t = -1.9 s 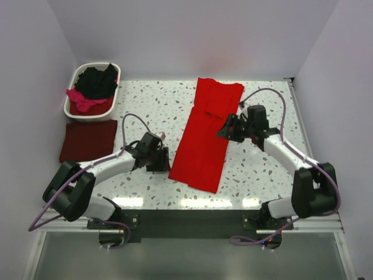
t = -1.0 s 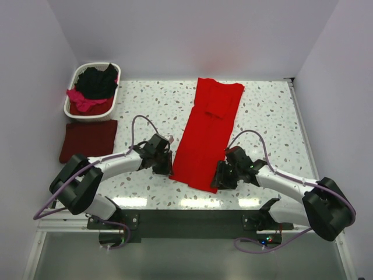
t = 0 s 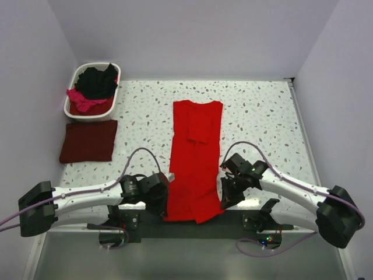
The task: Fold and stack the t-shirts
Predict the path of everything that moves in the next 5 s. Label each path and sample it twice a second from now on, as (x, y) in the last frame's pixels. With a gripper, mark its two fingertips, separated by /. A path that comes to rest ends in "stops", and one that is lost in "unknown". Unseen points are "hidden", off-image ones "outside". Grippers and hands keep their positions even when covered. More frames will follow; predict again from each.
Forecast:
bright red t-shirt: (196, 162) (196, 144) stops
robot's left gripper: (167, 215)/(167, 215) (173, 161)/(174, 161) (171, 145)/(172, 145) (173, 143)/(174, 142) (171, 142)/(180, 141) (178, 166)/(182, 166) (179, 168)/(182, 168) (177, 143)/(180, 143) (176, 140)/(178, 139) (177, 168)/(179, 168) (165, 174)/(168, 174)
robot's right gripper: (221, 208)/(221, 208) (216, 163)/(216, 163) (220, 144)/(220, 144) (218, 142)/(218, 142) (218, 136)/(221, 136) (202, 152)/(204, 152) (206, 123)/(208, 124) (205, 130)/(207, 131) (214, 135)/(216, 136) (209, 164)/(211, 166) (218, 170)/(221, 172)

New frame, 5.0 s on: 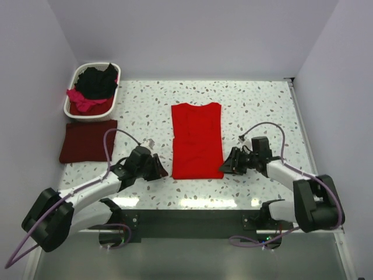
bright red t-shirt: (197, 142) (197, 142) (197, 142) (197, 142) (197, 157) (193, 170) (193, 167) (192, 162) (190, 159) stops
robot's left gripper: (163, 175)/(168, 174) (164, 174)/(176, 173) (170, 175)/(177, 175) (174, 175)/(177, 176) (175, 185)/(176, 185) (172, 212)/(173, 212) (166, 172)/(167, 172) (164, 152)/(165, 152) (164, 147)/(165, 147) (161, 143)/(174, 142) (158, 141)/(170, 139)
robot's right gripper: (218, 170)/(222, 171) (220, 175)/(230, 175) (218, 177)/(227, 177) (218, 176)/(224, 176) (220, 186)/(220, 186) (224, 205)/(224, 205) (217, 162)/(217, 162) (213, 145)/(213, 145) (208, 141)/(208, 141) (208, 138)/(214, 137) (204, 132)/(211, 132)

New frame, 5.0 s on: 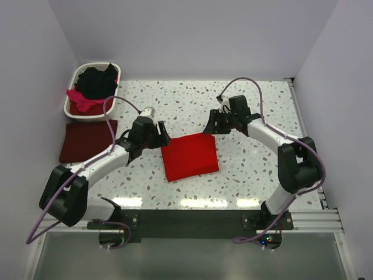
robot's left gripper: (158, 141)/(170, 139) (160, 143)/(171, 140) (165, 141)/(168, 140) (167, 134)/(168, 134) (162, 137)/(173, 135) (171, 131)/(178, 129) (171, 139)/(178, 137) (181, 151)/(186, 150) (171, 170)/(177, 168) (145, 154)/(162, 149) (129, 151)/(149, 146)
robot's right gripper: (204, 132)/(211, 132) (202, 135)/(209, 136) (202, 134)/(204, 134) (205, 131)/(205, 131) (207, 134)/(214, 134) (193, 120)/(199, 122) (198, 131)/(204, 134) (196, 148)/(200, 150) (203, 161)/(205, 166) (177, 165)/(180, 166) (177, 168)/(180, 171)

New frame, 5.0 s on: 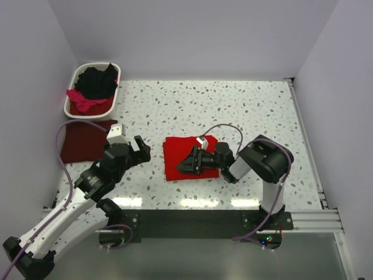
bright red t-shirt: (191, 158) (191, 159) (191, 159) (191, 159) (191, 159) (190, 160) (188, 162) (186, 164) (185, 165) (178, 163) (150, 151)
robot's left gripper: (129, 151)/(149, 146) (125, 148)/(146, 145) (121, 146)/(142, 143) (117, 148)/(135, 141) (116, 148)/(134, 141) (118, 150)/(136, 143) (134, 162)/(148, 153) (152, 169)/(163, 158) (161, 168)/(166, 163) (157, 157)/(157, 157) (130, 141)/(130, 141)
robot's right gripper: (176, 168)/(180, 171) (196, 167)/(201, 169) (180, 163)/(189, 159) (167, 184)/(173, 176) (165, 186)/(170, 177) (169, 182)/(169, 182) (166, 177)/(166, 177) (165, 180)/(165, 180) (163, 180)/(163, 180) (163, 184)/(168, 178) (189, 171)/(206, 160)

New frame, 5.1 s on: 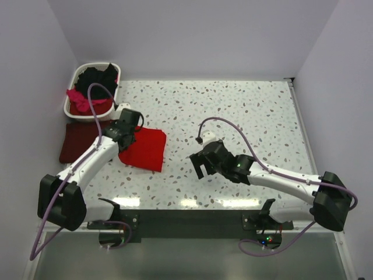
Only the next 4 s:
bright red t-shirt: (142, 148) (114, 143) (99, 138) (97, 139) stops
robot's left gripper: (123, 138)/(123, 138) (100, 131)/(101, 131) (85, 120)/(87, 120) (71, 124)/(73, 124) (63, 131)/(64, 131) (66, 130)/(80, 122) (81, 121)/(104, 112) (52, 132)/(77, 117) (55, 137)/(80, 122)
robot's right gripper: (195, 169)/(213, 159) (198, 171)/(215, 162) (198, 171)/(215, 162) (199, 172)/(216, 163) (199, 172)/(216, 163) (201, 172)/(219, 163) (221, 143)/(242, 141) (273, 133)/(297, 139) (274, 141)/(299, 147)

